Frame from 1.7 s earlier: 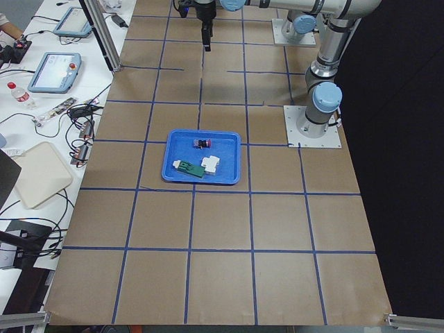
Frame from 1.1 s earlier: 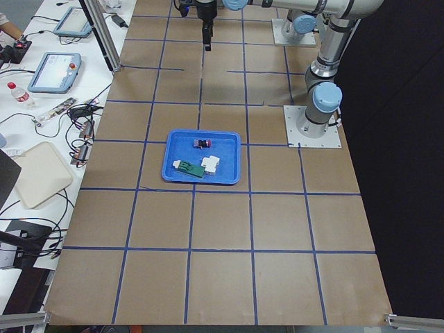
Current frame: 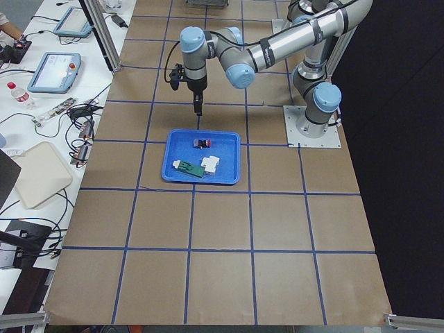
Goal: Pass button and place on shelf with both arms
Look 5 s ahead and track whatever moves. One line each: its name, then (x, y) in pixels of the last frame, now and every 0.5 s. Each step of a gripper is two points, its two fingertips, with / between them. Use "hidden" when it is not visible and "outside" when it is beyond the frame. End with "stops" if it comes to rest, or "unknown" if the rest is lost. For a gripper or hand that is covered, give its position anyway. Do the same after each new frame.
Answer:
red and black push button: (202, 144) (202, 144) (202, 144) (202, 144) (202, 144) (201, 138) (201, 132) (199, 109) (196, 75) (198, 44) (199, 21)
black two-finger gripper: (198, 116)/(199, 107) (201, 135)/(201, 126) (203, 148)/(203, 140) (205, 150)/(205, 141) (205, 148)/(205, 142) (203, 142)/(205, 137) (200, 135)/(204, 131) (197, 111)/(203, 108) (193, 75)/(201, 75) (194, 45)/(202, 45) (196, 21)/(202, 21)

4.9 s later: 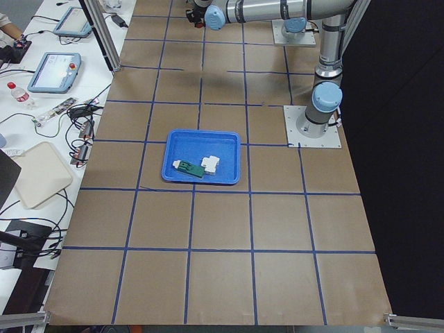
red and black push button: (199, 23) (199, 15) (199, 8) (199, 4) (199, 4) (200, 4) (200, 4) (200, 4) (200, 4) (200, 4) hidden
black two-finger gripper: (196, 24)/(203, 24) (196, 16)/(202, 16) (196, 9)/(202, 9) (196, 5)/(202, 5) (196, 5)/(202, 5) stops

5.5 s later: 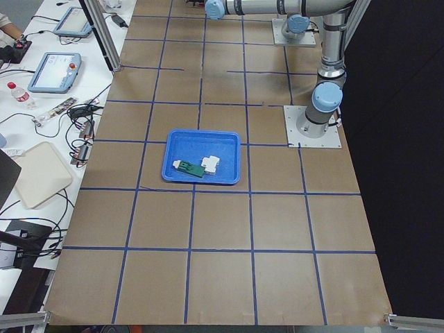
black two-finger gripper: (194, 6)/(207, 6) (195, 14)/(208, 13) (197, 25)/(208, 21) (197, 39)/(209, 32) (198, 53)/(209, 43) (201, 57)/(207, 48) (205, 59)/(206, 51) (207, 60)/(207, 51) stops

